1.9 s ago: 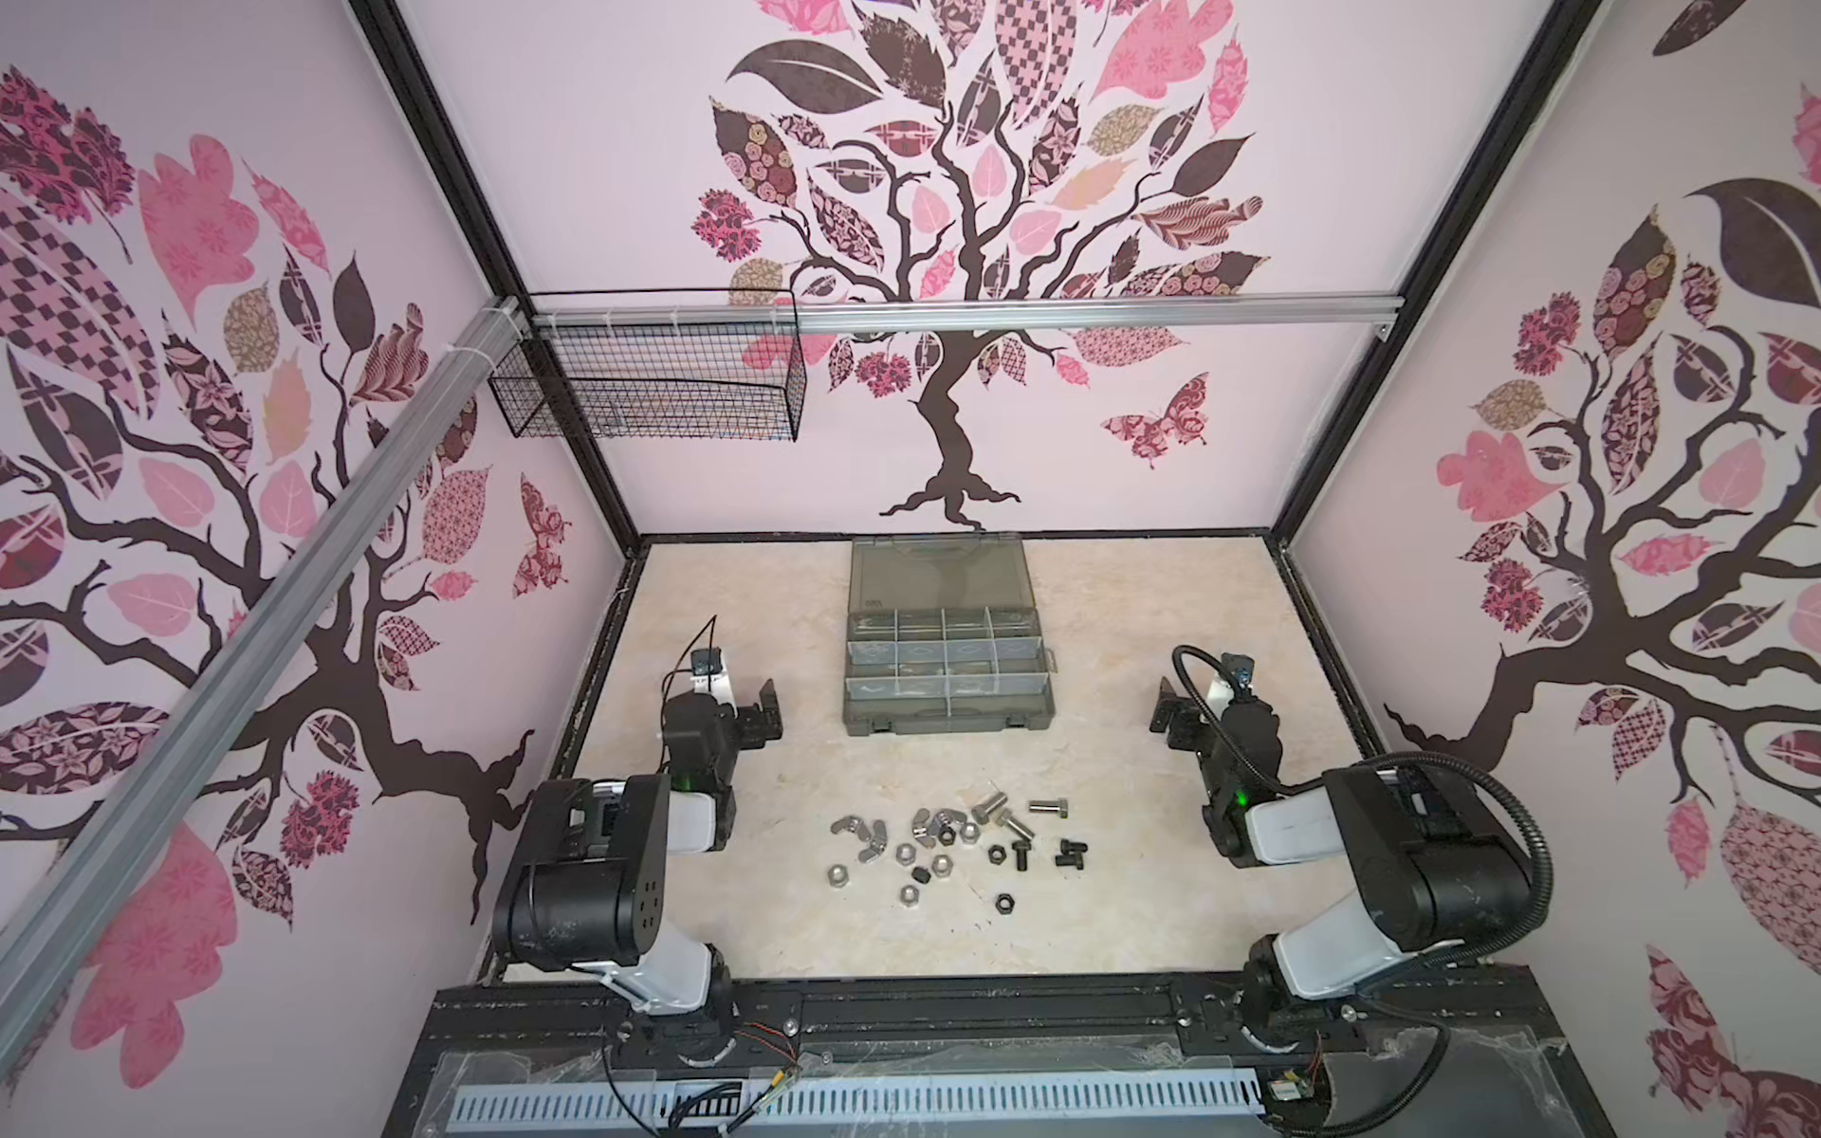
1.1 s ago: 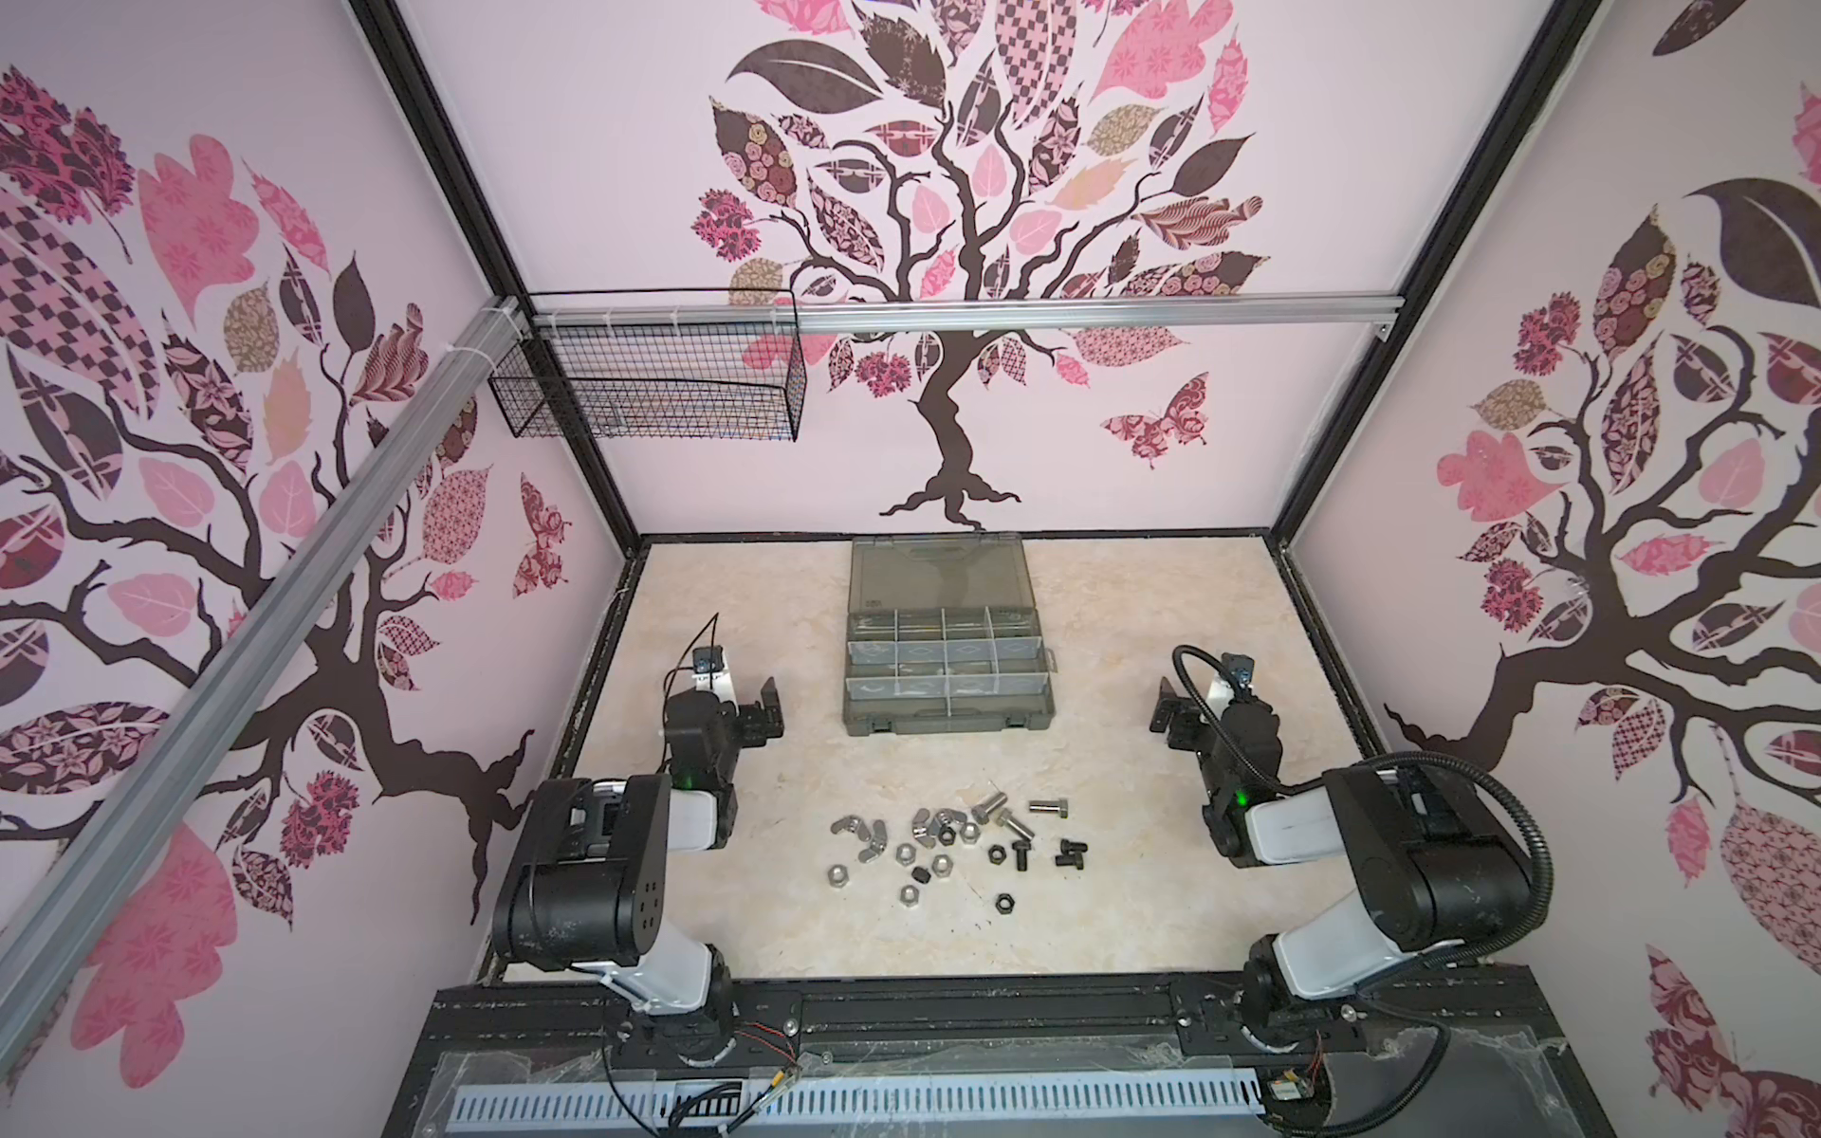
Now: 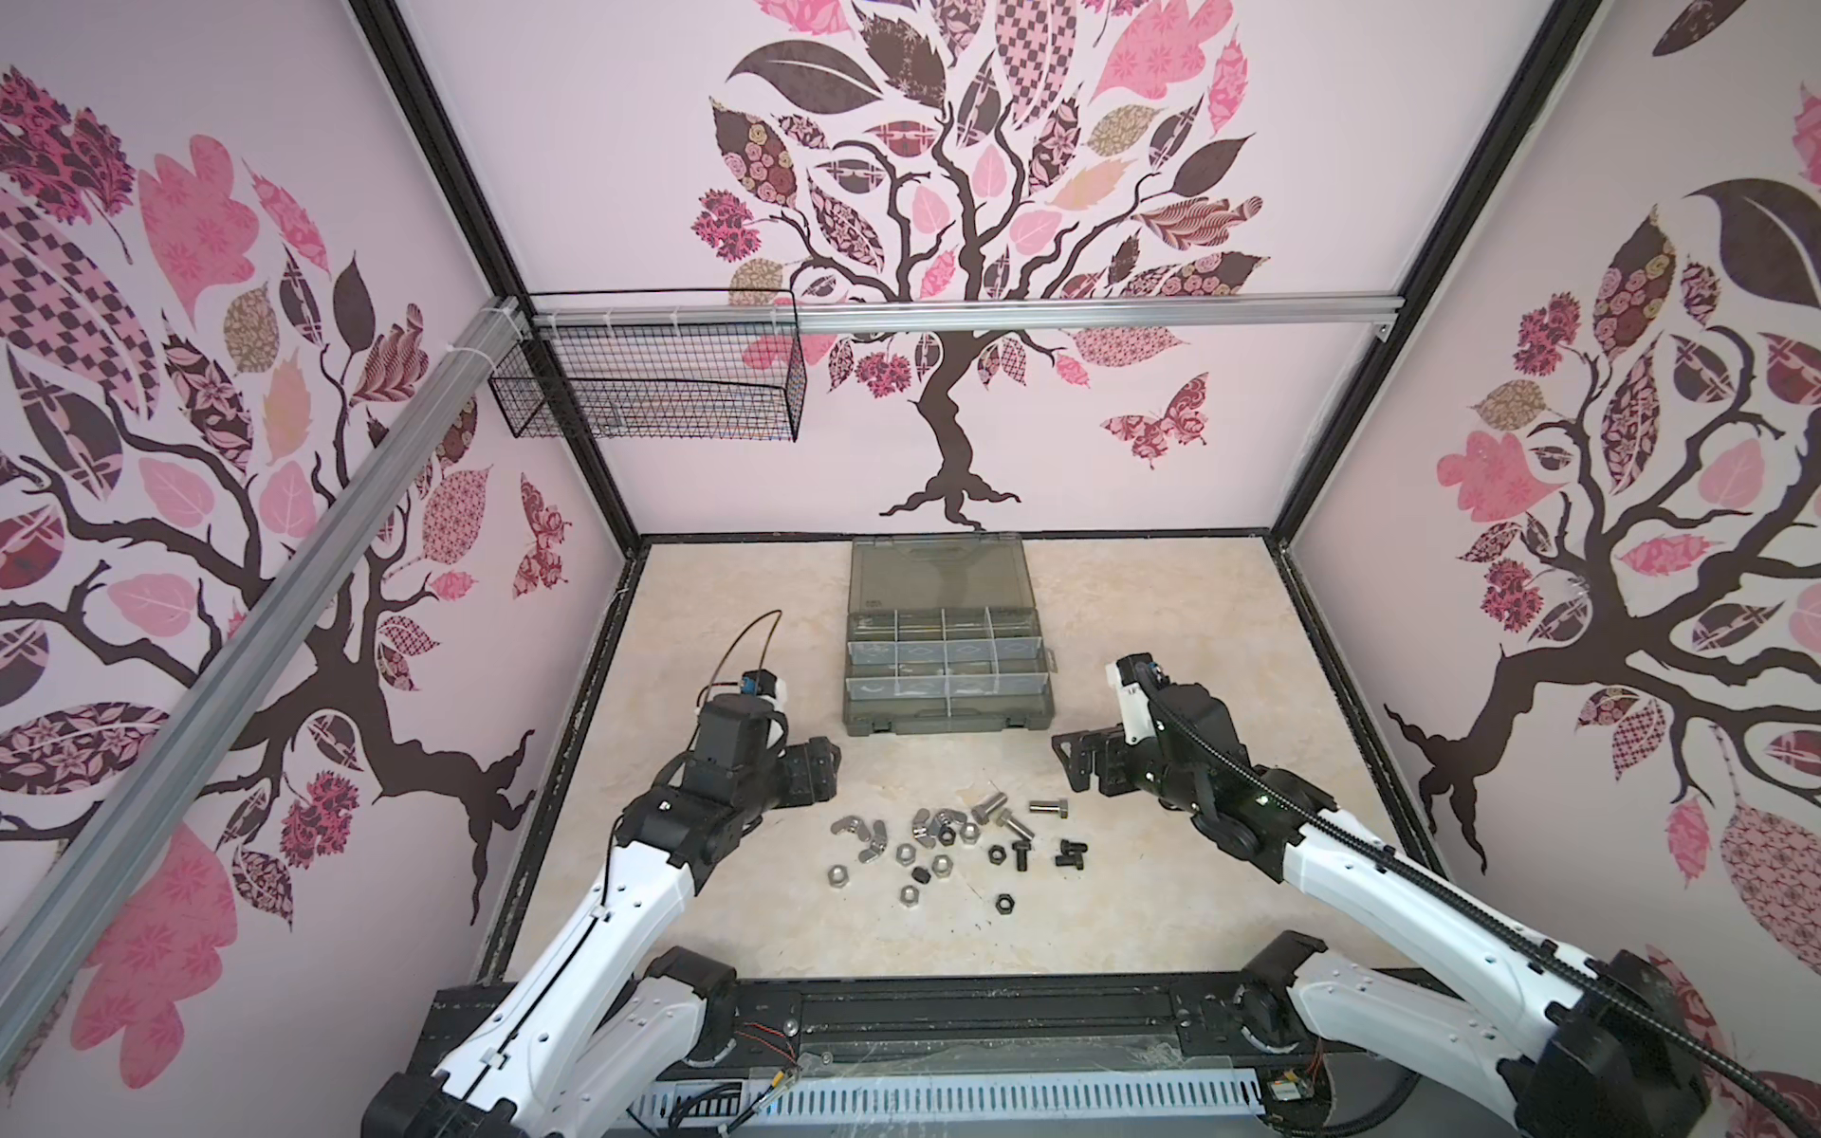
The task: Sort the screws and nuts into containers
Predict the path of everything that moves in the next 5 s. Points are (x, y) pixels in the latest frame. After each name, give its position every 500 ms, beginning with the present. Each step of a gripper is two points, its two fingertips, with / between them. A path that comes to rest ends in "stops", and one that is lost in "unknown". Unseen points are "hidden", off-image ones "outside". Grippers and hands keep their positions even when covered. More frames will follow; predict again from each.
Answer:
robot's left gripper: (780, 759)/(835, 754) (814, 822)/(860, 814) (835, 832)/(877, 818) (842, 826)/(882, 813) (836, 820)/(872, 812) (839, 827)/(864, 823) (853, 827)/(863, 825) (866, 760)/(875, 760) (878, 689)/(886, 689) stops
robot's right gripper: (1055, 740)/(1115, 730) (1060, 767)/(1119, 761) (1063, 779)/(1122, 776) (1066, 785)/(1125, 787) (1068, 782)/(1127, 786) stops

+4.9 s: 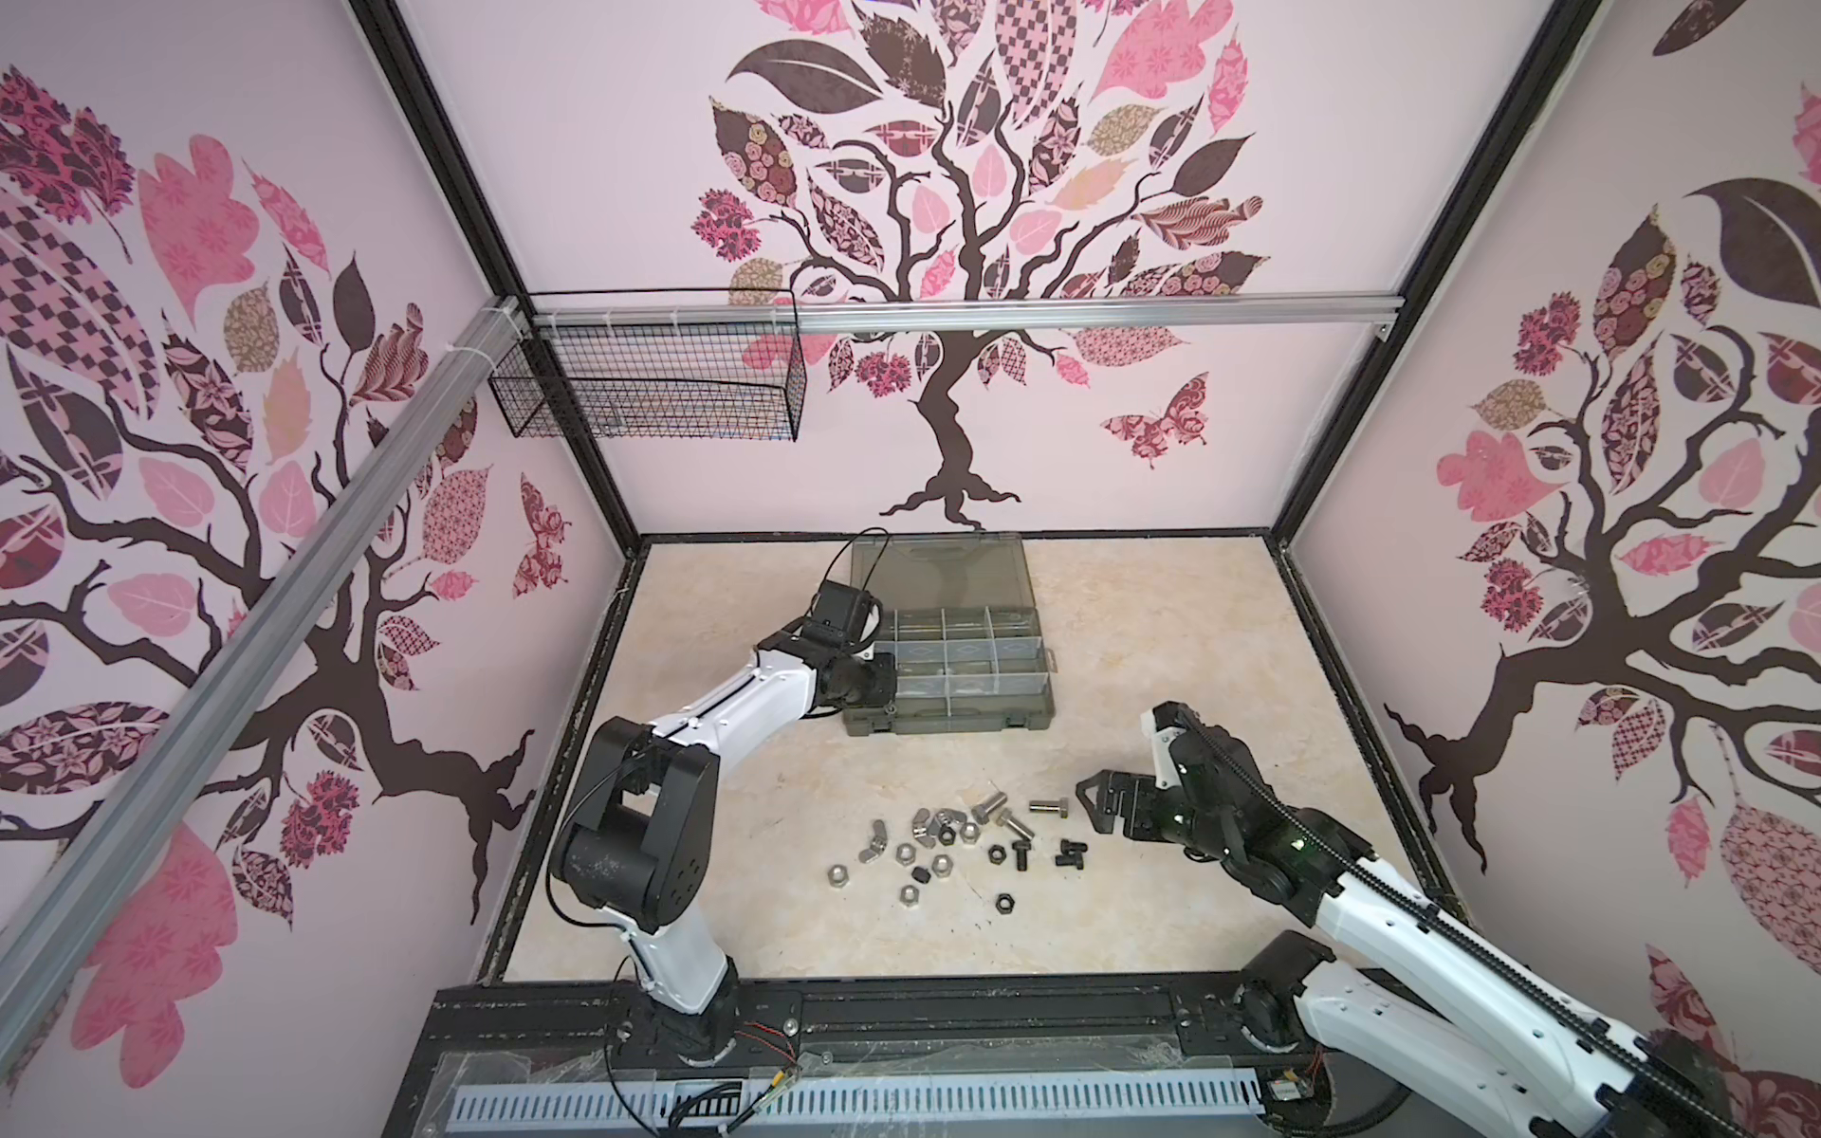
robot's left gripper: (873, 686)/(892, 686) (855, 700)/(875, 699) (836, 729)/(857, 726) (822, 746)/(844, 743) (806, 761)/(829, 756) (797, 766)/(820, 760) (795, 769)/(819, 763) stops
robot's right gripper: (1077, 790)/(1137, 796) (1064, 778)/(1124, 782) (1028, 778)/(1088, 777) (968, 797)/(1028, 780) (899, 837)/(950, 806) (872, 838)/(904, 817) (856, 848)/(885, 829) (852, 853)/(878, 837) stops

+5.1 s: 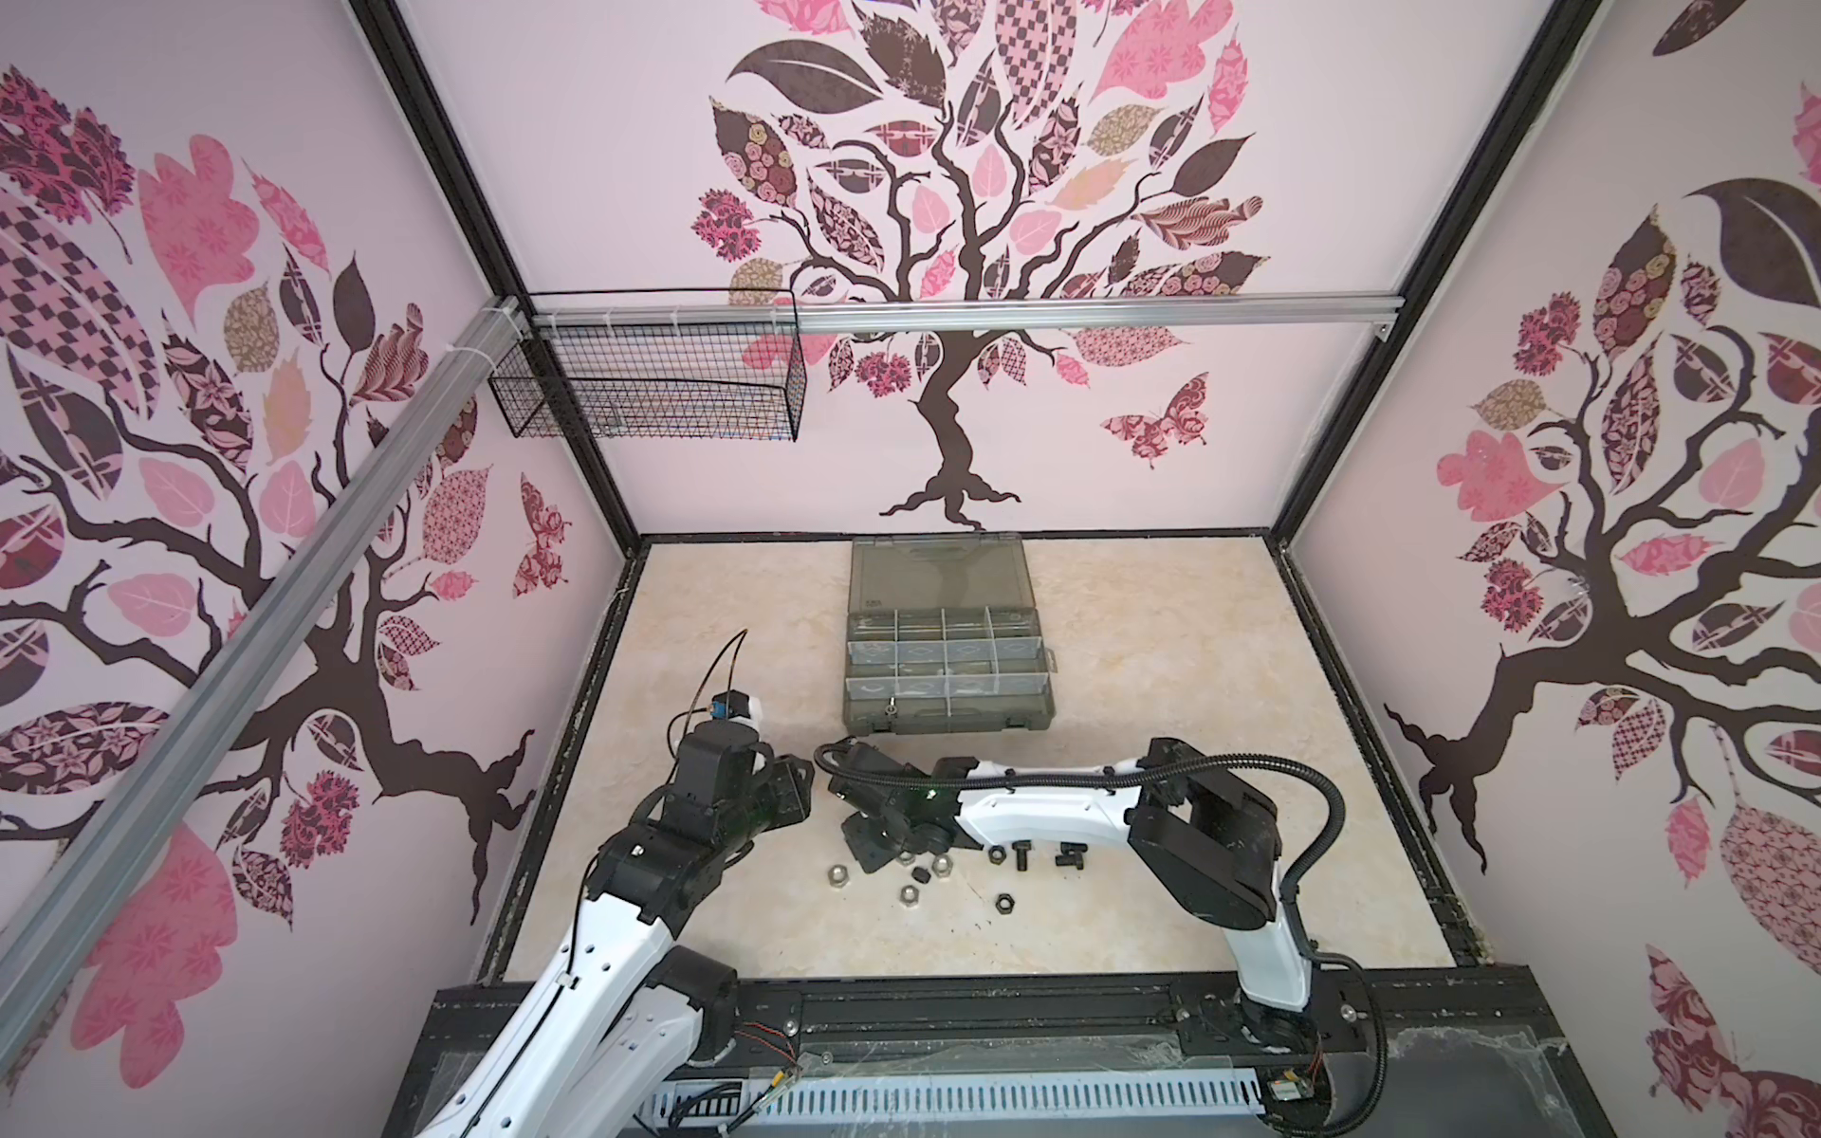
robot's left gripper: (784, 774)/(809, 768) (784, 774)/(809, 768) (785, 773)/(809, 767) (785, 774)/(809, 767) (783, 772)/(808, 765) (784, 775)/(808, 768) (790, 780)/(813, 773) (795, 781)/(818, 775) (803, 787)/(825, 782) (831, 805)/(854, 802) (870, 817)/(892, 816)
robot's right gripper: (854, 843)/(871, 831) (859, 846)/(875, 835) (862, 848)/(875, 838) (864, 847)/(874, 839) (880, 811)/(889, 804) (890, 666)/(901, 662) (884, 683)/(895, 678) (882, 686)/(899, 679) (930, 687)/(947, 680) (1014, 752)/(1032, 746) (1035, 759)/(1055, 755)

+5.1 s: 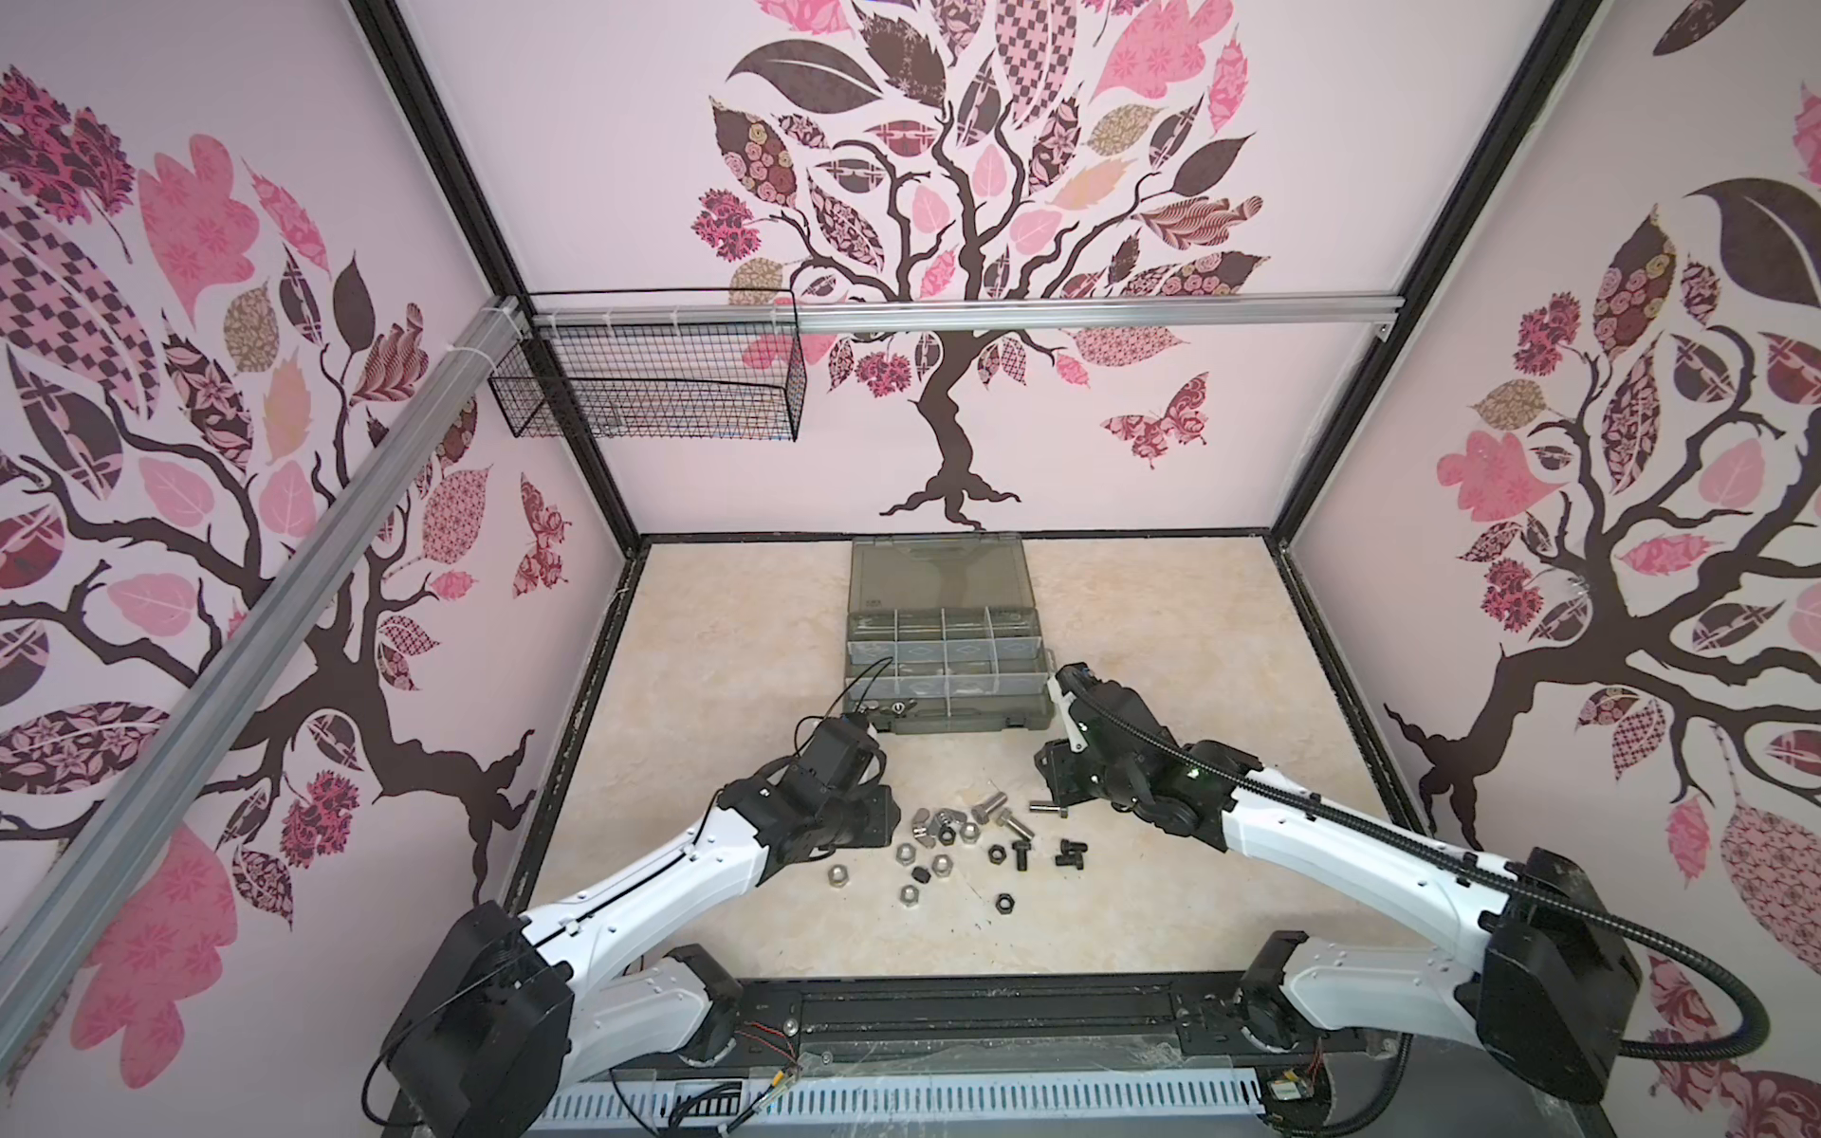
robot's left gripper: (875, 816)/(897, 816) (899, 809)/(921, 810) (909, 820)/(931, 822) (899, 817)/(921, 820) (898, 819)/(921, 823) (905, 830)/(925, 835) (896, 822)/(916, 826) (891, 814)/(909, 818) (894, 814)/(904, 816) (889, 727)/(899, 728) (881, 689)/(892, 690)

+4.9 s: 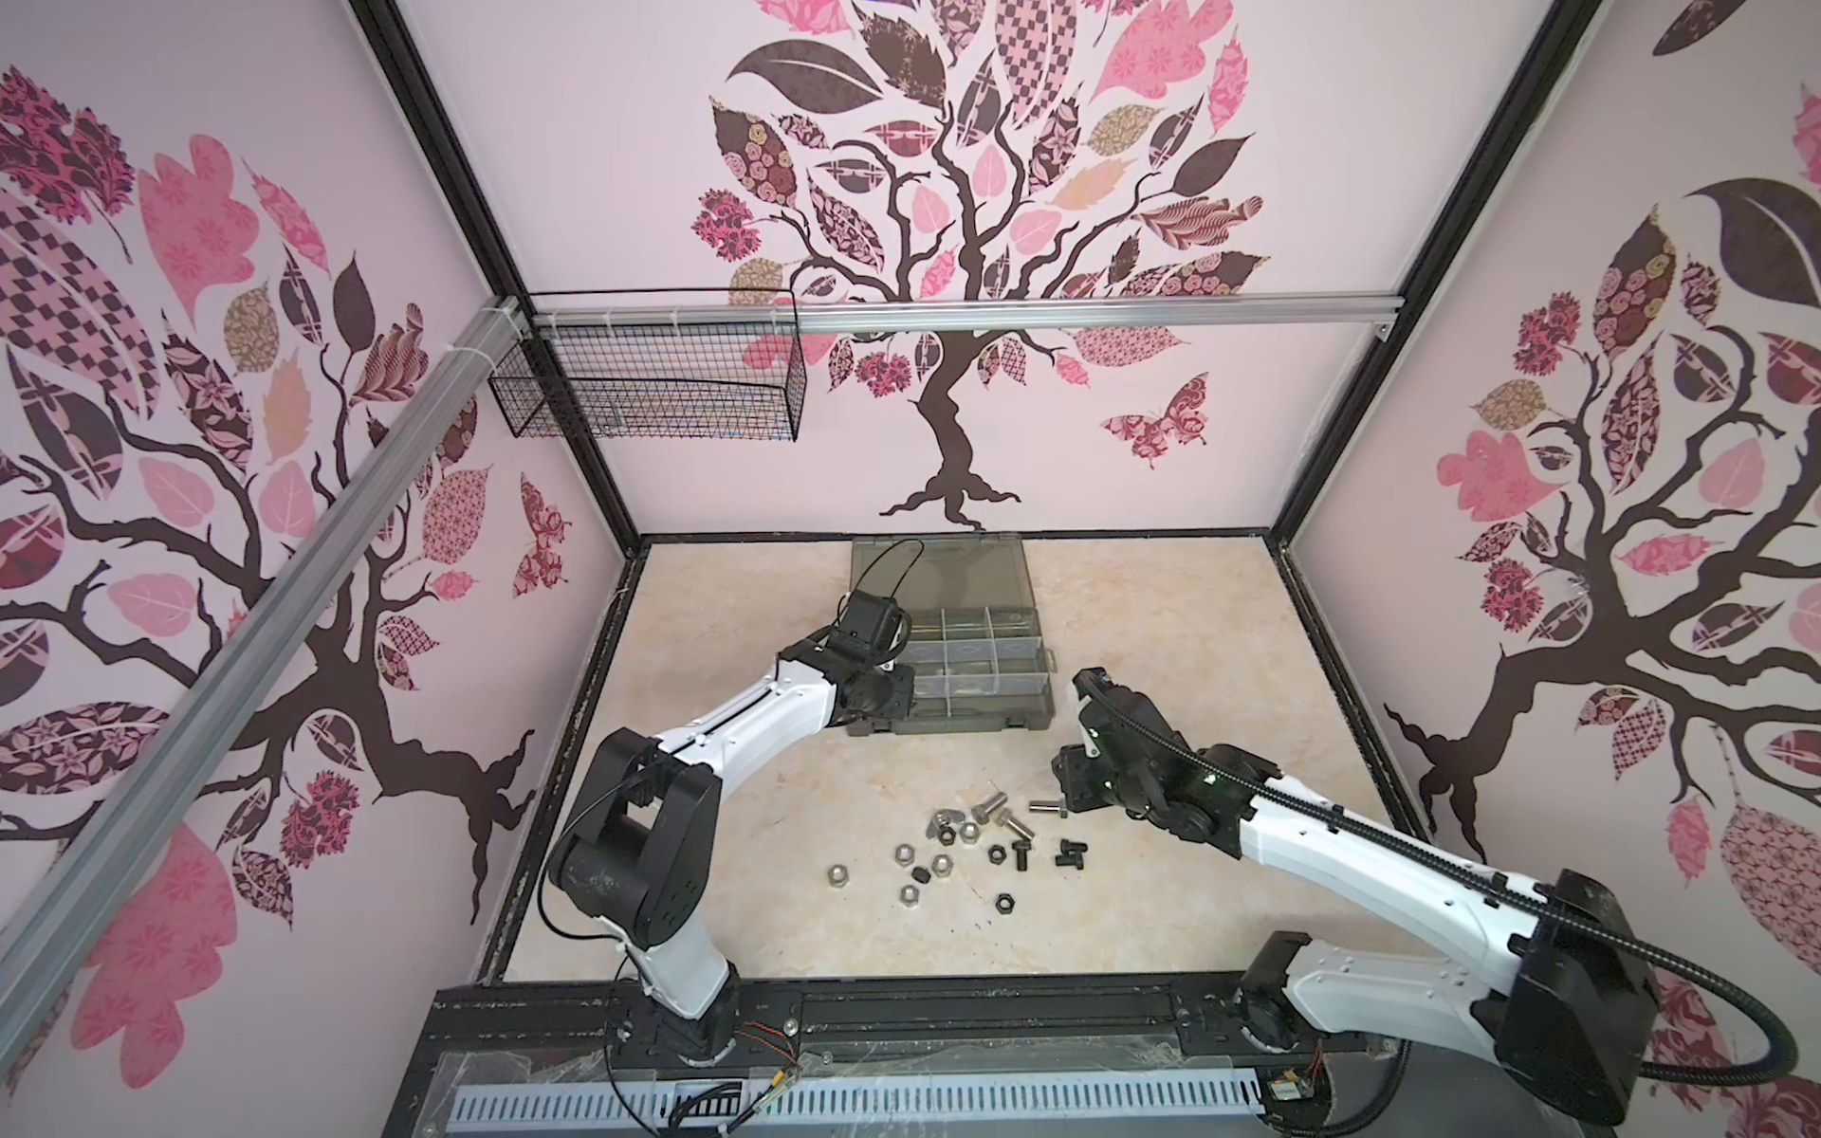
robot's left gripper: (885, 690)/(896, 692) (865, 689)/(885, 691) (861, 691)/(883, 692) (829, 768)/(853, 766) (822, 782)/(845, 779) stops
robot's right gripper: (1054, 765)/(1074, 761) (1057, 764)/(1077, 760) (1055, 765)/(1075, 761) (1014, 762)/(1033, 754) (956, 788)/(970, 770) (949, 798)/(959, 777) (939, 797)/(948, 774) (938, 829)/(945, 802) (941, 825)/(948, 799) stops

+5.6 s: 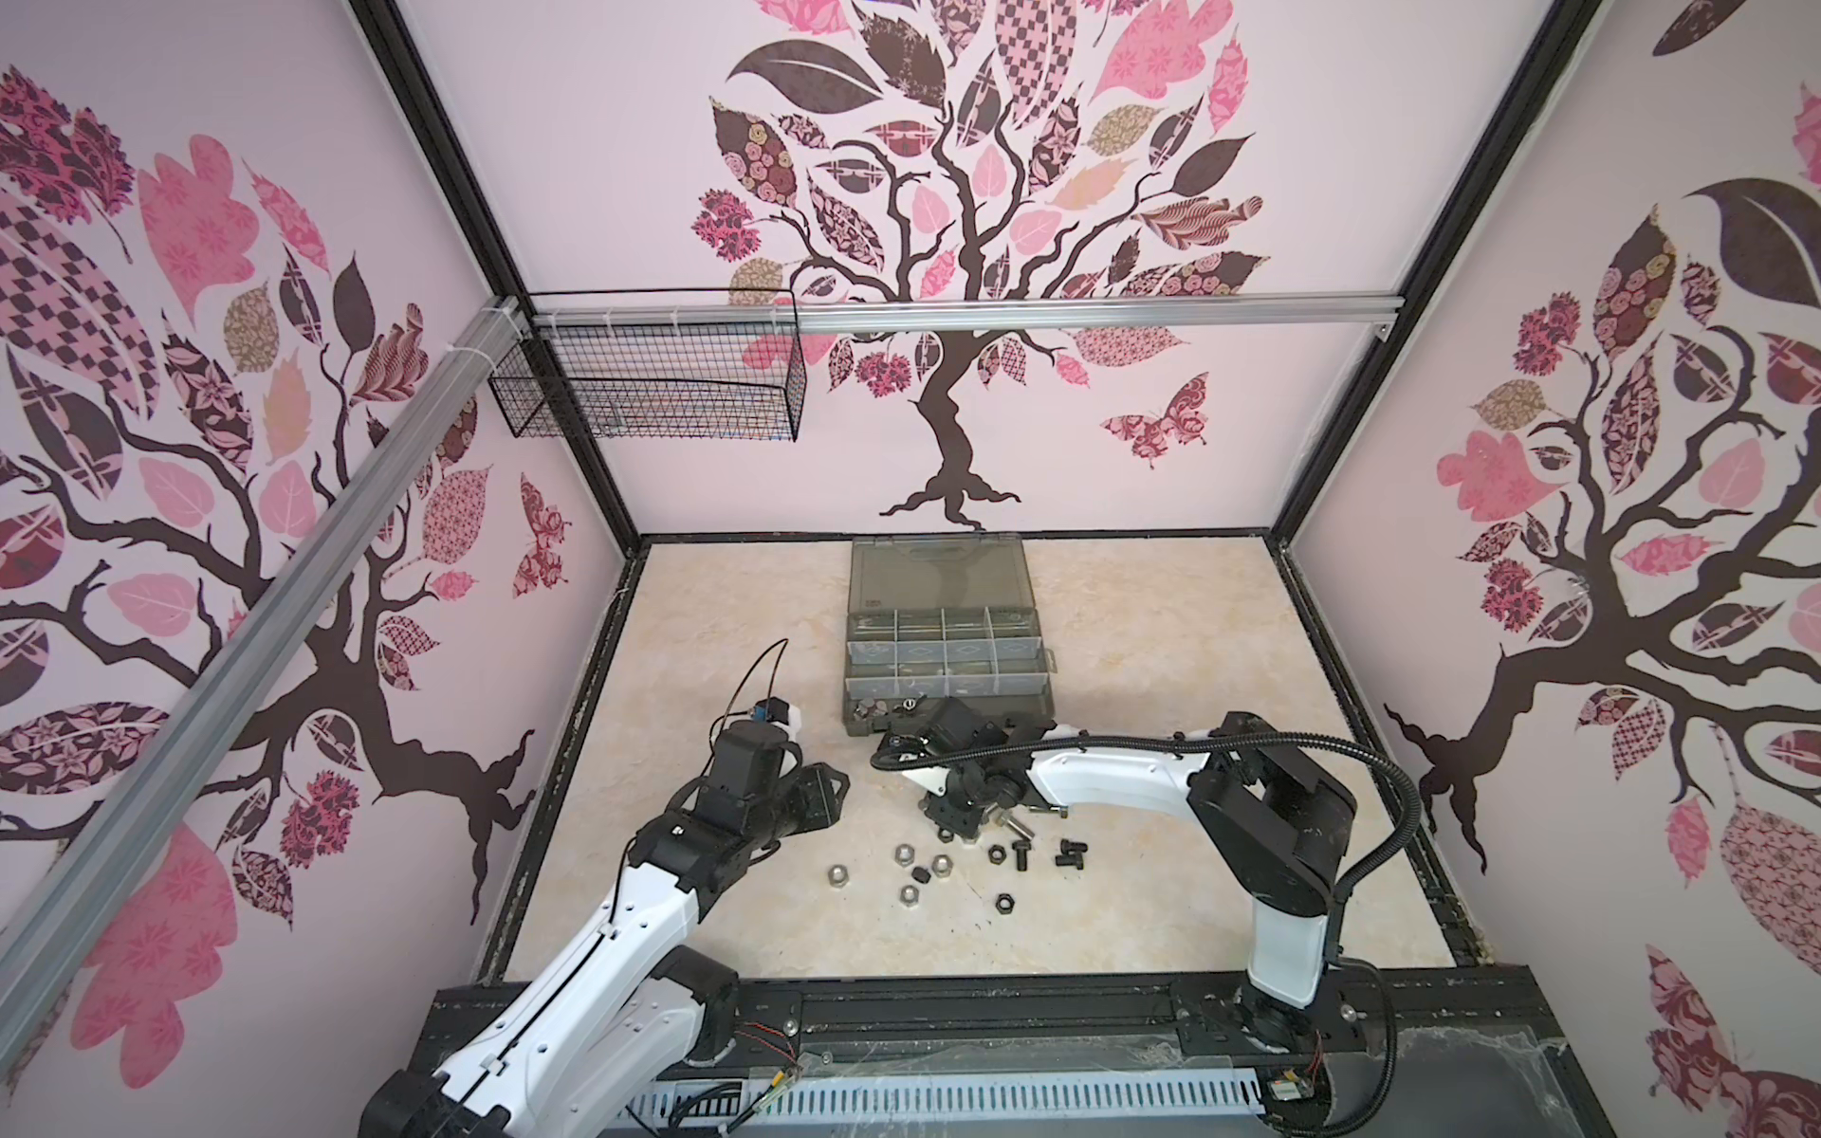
silver wing nut: (939, 808) hidden hidden hidden hidden (896, 694) stops
robot's left gripper: (823, 786)/(845, 782) (821, 790)/(843, 785) (821, 793)/(843, 788) (821, 796)/(844, 790) (816, 814)/(839, 809) (807, 837)/(834, 832) (819, 861)/(849, 858) (833, 869)/(862, 868) (843, 872)/(872, 873) stops
robot's right gripper: (933, 804)/(937, 794) (877, 680)/(884, 670) (872, 703)/(884, 685) (892, 688)/(908, 668) (1006, 742)/(1028, 725) (1051, 781)/(1076, 768) stops

